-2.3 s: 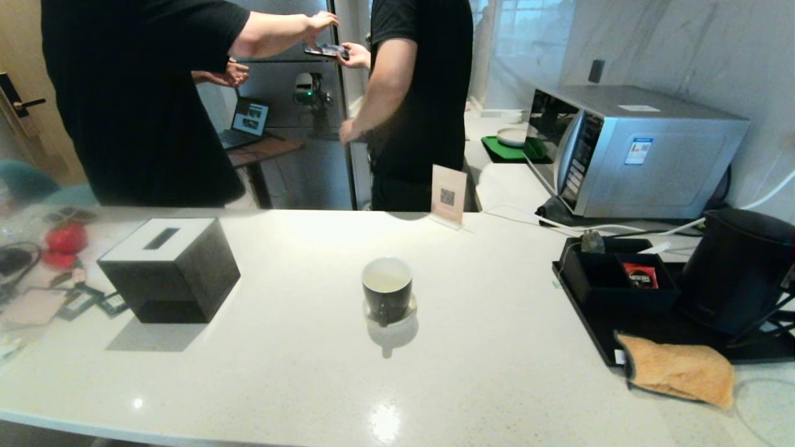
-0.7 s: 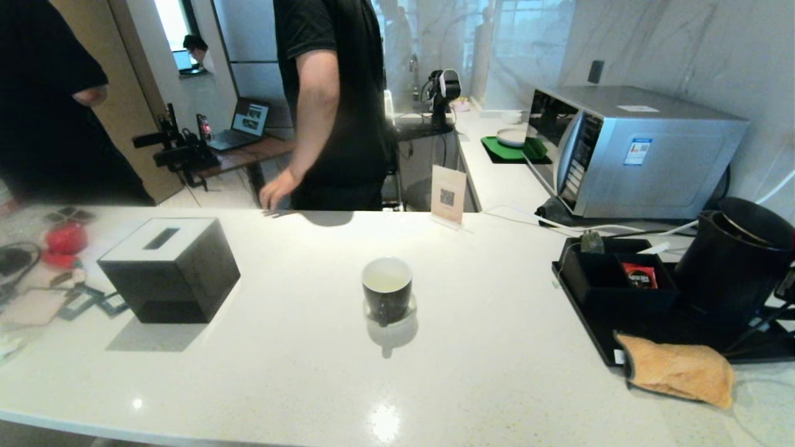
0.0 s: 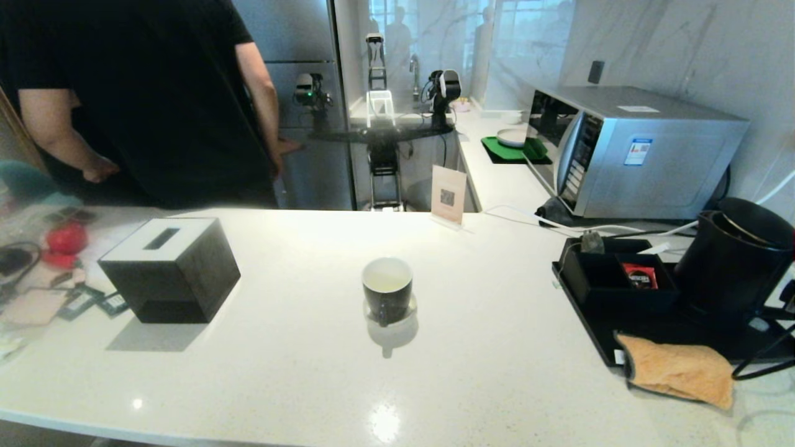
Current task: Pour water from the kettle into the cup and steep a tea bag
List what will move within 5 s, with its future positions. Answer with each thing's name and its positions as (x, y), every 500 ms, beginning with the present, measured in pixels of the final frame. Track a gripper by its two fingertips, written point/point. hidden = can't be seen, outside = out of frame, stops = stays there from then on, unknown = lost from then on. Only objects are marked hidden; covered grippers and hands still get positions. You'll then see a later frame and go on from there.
robot's right gripper: (794, 285)/outside outside outside outside outside outside (779, 173)/(780, 173) (771, 185)/(773, 185) (761, 195)/(762, 195) (749, 205)/(750, 205) (734, 215)/(735, 215)

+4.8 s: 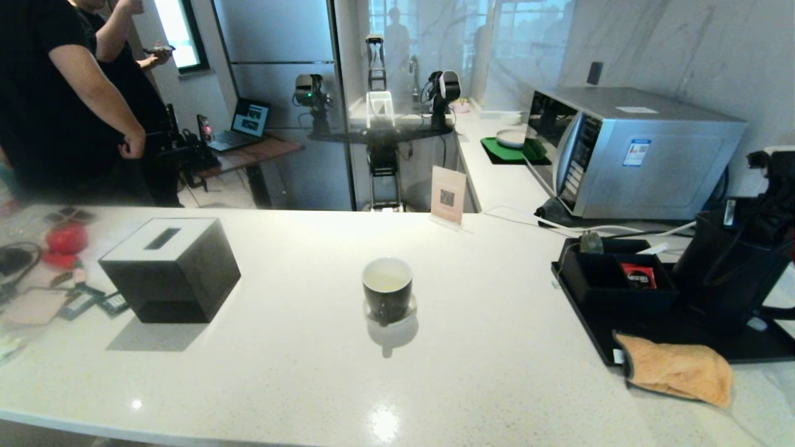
robot's right gripper: (739, 211)/(741, 211) (730, 215)/(732, 215) (742, 199)/(744, 199) (763, 180)/(765, 180) (782, 191)/(784, 191) (787, 206)/(789, 206) (774, 205)/(776, 205) (761, 217)/(763, 217) (755, 225)/(757, 225) (756, 222)/(758, 222) (764, 213)/(766, 213)

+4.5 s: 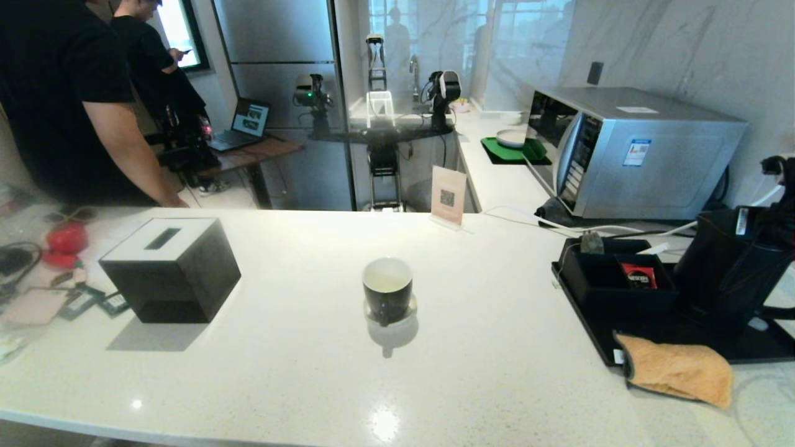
robot's right gripper: (756, 222)/(758, 222) (764, 214)/(765, 214) (774, 203)/(776, 203) (769, 191)/(771, 191) (748, 188)/(749, 188) (708, 207)/(710, 207) (676, 216)/(677, 216) (653, 232)/(683, 229) (632, 239)/(683, 234) (601, 230)/(659, 224) (588, 230)/(647, 225)

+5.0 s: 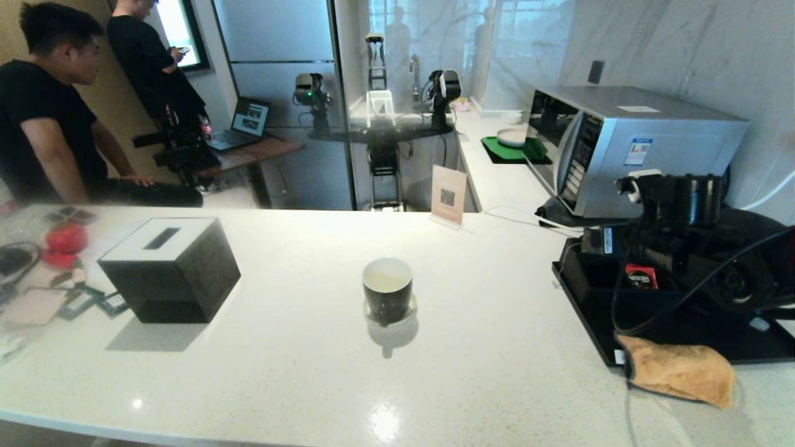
tea bag: (593, 242) (593, 242) (593, 242) (593, 242) (593, 242) (593, 242) (593, 242) (593, 240) (599, 233) (604, 205) (609, 169)
robot's right gripper: (588, 230)/(647, 225) (584, 230)/(643, 225) (584, 233)/(643, 231) (583, 237)/(641, 236) (582, 241)/(640, 240) (593, 241)/(626, 240) (609, 238)/(610, 238) (613, 233)/(614, 233) (620, 222)/(621, 222) (629, 198)/(630, 198) (629, 165)/(630, 165)

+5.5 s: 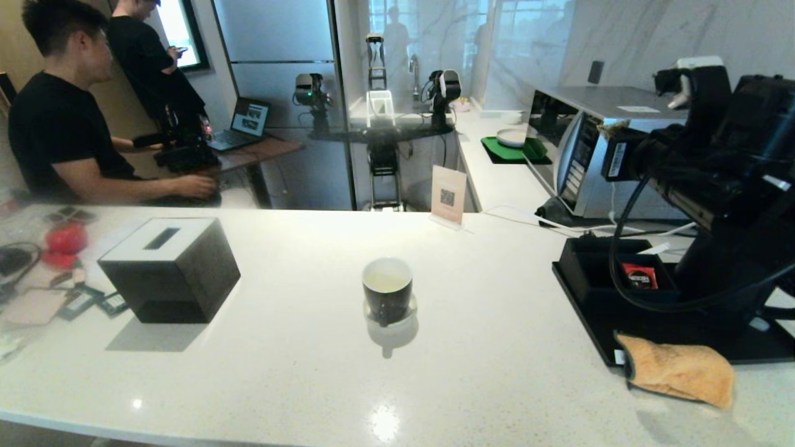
tea bag: (614, 132) (573, 106) (519, 102) (471, 102) (422, 105) (380, 116) (372, 115) (366, 115) (363, 106) (355, 88) (343, 82)
robot's left gripper: outside outside outside outside outside outside outside outside (22, 418)/(25, 419) (63, 305)/(65, 306) (168, 257)/(170, 257)
robot's right gripper: (621, 135)/(622, 135) (581, 107)/(583, 107) (527, 101)/(529, 101) (468, 95)/(469, 94) (432, 105)/(434, 105) (399, 111)/(401, 111) (381, 116)/(383, 115) (374, 113)/(376, 113) (374, 109)/(376, 108) (367, 91)/(369, 91) (355, 81)/(357, 81)

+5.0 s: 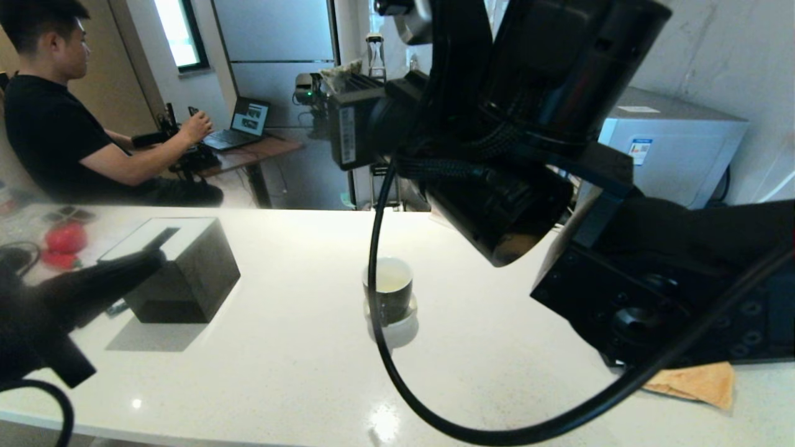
tea bag: (343, 82) (340, 85) (339, 87) (338, 90) (338, 91) (337, 92) (334, 93) (327, 94) (322, 93) (320, 94) (321, 103)
robot's left gripper: (168, 257)/(170, 257) (248, 203)/(249, 204) (277, 196)/(305, 207) (297, 197)/(339, 216) (316, 189)/(363, 210) (331, 184)/(378, 207) (342, 187)/(390, 210) (343, 180)/(392, 203) (348, 180)/(397, 204) (349, 179)/(398, 204) (359, 182)/(383, 195)
robot's right gripper: (355, 81)/(357, 81) (352, 86)/(354, 85) (352, 88)/(354, 88) (350, 93)/(353, 92) (351, 93)/(353, 92) (350, 93)/(352, 93) (350, 95)/(352, 94) (337, 97)/(339, 97) (333, 97)/(335, 96) (334, 97)/(336, 97) (334, 108)/(336, 108)

